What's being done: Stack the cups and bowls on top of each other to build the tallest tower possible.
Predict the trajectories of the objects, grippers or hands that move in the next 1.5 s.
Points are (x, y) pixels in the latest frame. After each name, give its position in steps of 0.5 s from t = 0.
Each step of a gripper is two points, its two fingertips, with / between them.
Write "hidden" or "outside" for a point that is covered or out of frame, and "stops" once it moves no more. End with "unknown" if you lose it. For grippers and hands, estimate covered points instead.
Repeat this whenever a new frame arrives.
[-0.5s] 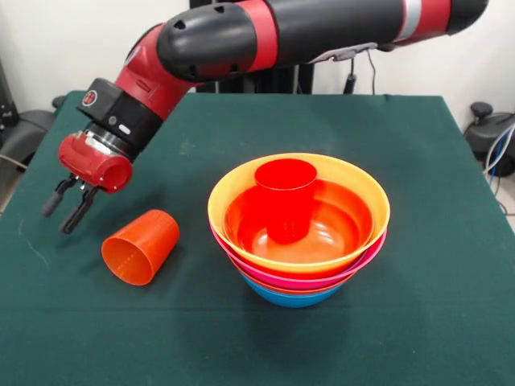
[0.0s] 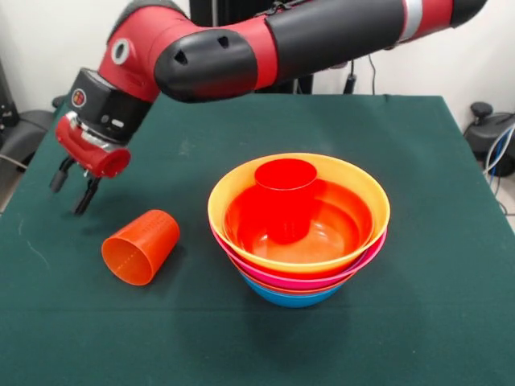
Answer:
gripper: (54, 190)/(78, 213) (45, 133)/(70, 157) (11, 126)/(34, 152) (0, 153)/(13, 179)

